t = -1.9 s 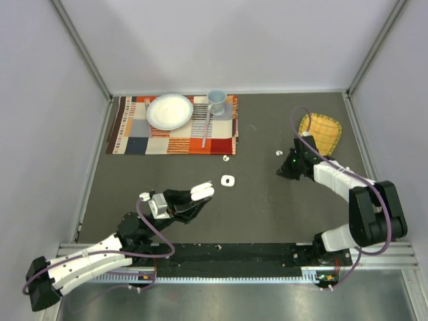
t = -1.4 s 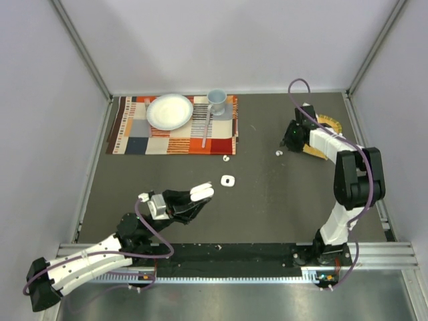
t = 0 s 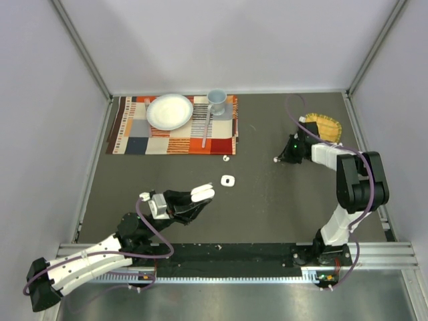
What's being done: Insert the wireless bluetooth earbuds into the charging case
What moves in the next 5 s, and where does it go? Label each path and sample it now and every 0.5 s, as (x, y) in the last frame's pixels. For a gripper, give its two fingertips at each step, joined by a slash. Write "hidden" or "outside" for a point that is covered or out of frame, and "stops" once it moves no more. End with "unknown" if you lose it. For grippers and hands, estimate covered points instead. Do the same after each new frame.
white earbud: (276, 160) (276, 169) (276, 184) (274, 192) (271, 193) (271, 193) (271, 196) (270, 198) (270, 200) (270, 204) (271, 205)
robot's right gripper: (279, 159)/(280, 159) (280, 169)/(281, 169) (278, 189)/(279, 189) (274, 192)/(277, 194) (274, 189)/(281, 193) (269, 187)/(274, 188) (270, 191)/(275, 192) (271, 193)/(276, 194) (272, 196)/(272, 196) (274, 202)/(275, 203) (273, 203)/(274, 204)

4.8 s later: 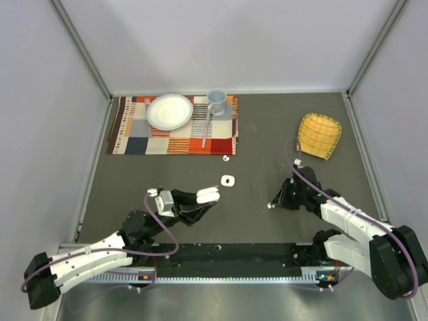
white earbud: (271, 205) (270, 205) (267, 208) (266, 208) (266, 208) (263, 208) (262, 209) (260, 209) (259, 209) (254, 194) (243, 180)
robot's right gripper: (273, 203)/(275, 204) (274, 203)/(274, 203) (271, 208)/(272, 209) (272, 205)/(277, 207) (268, 205)/(272, 206) (265, 205)/(267, 205) (264, 206)/(265, 206) (262, 207)/(264, 207) (260, 208)/(261, 208) (257, 199)/(257, 199) (247, 176)/(247, 176)

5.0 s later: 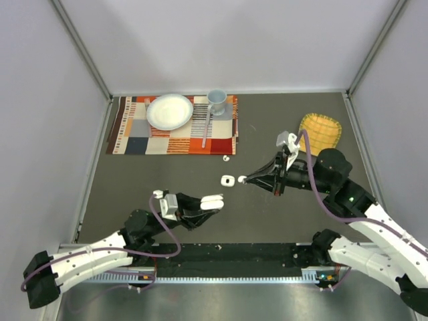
white charging case: (212, 202) (215, 207) (216, 209) (216, 207) (216, 206) (216, 205) (214, 204) (212, 201) (210, 200) (207, 200) (205, 201)
white earbud: (242, 179) (230, 202) (224, 210) (222, 210) (221, 208) (220, 208) (219, 206) (217, 203) (216, 202) (213, 201) (211, 202)
robot's right gripper: (245, 177)/(245, 177) (229, 205)/(229, 205) (228, 207)/(228, 207) (223, 208)/(223, 208) (223, 204)/(223, 204) (222, 204)/(222, 204) (223, 207)/(223, 202) (230, 206)/(231, 196) (234, 182)/(247, 162) (243, 144)/(260, 134) (235, 150)/(244, 148)

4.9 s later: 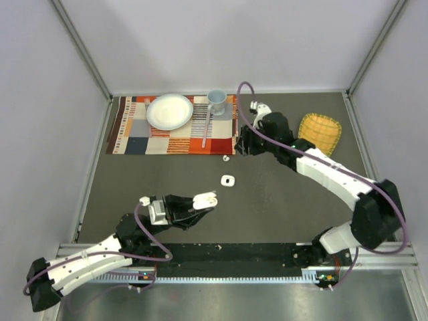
white earbud: (226, 159) hidden hidden (225, 158) (226, 158) (228, 159) (228, 159) (228, 159) (227, 159) (236, 163) (245, 163)
robot's right gripper: (236, 147)/(246, 144) (224, 155)/(229, 157) (222, 158)/(227, 162) (224, 157)/(228, 161) (227, 159)/(227, 160) (244, 161)/(244, 161) (227, 162)/(234, 166) (227, 161)/(231, 163) (227, 159)/(230, 161) (239, 164)/(239, 164) (265, 188)/(266, 188)

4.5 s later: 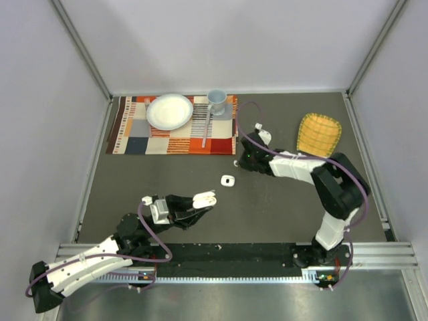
white earbud: (237, 163) (245, 163) (251, 162) stops
robot's right gripper: (240, 164)/(240, 164) (265, 188)/(266, 188) (257, 171)/(262, 173) (252, 160)/(256, 161) (252, 162)/(256, 162) (252, 160)/(255, 161) (253, 159)/(255, 159) (253, 160)/(255, 160) (252, 161)/(254, 161) stops

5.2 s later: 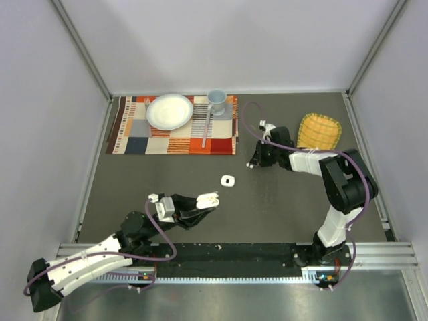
white charging case: (207, 201) (207, 201) (209, 201) (212, 204) (215, 207) stops
white earbud: (213, 202) (213, 202) (215, 203) (217, 206) (220, 209) (220, 210) (221, 211) (221, 212) (221, 212) hidden hidden
white earbud: (249, 165) (245, 173) (247, 158) (237, 174) (225, 196) (218, 202) (212, 206) (211, 207) stops
robot's left gripper: (212, 200)/(214, 206) (212, 200)/(214, 206) (213, 201)/(215, 207) (218, 206)/(220, 213) stops
robot's right gripper: (251, 163)/(251, 163) (247, 170)/(247, 170) (249, 157)/(249, 157) (237, 169)/(237, 169) (227, 192)/(227, 192) (217, 206)/(217, 206) (214, 206)/(214, 206) (212, 207)/(212, 207) stops

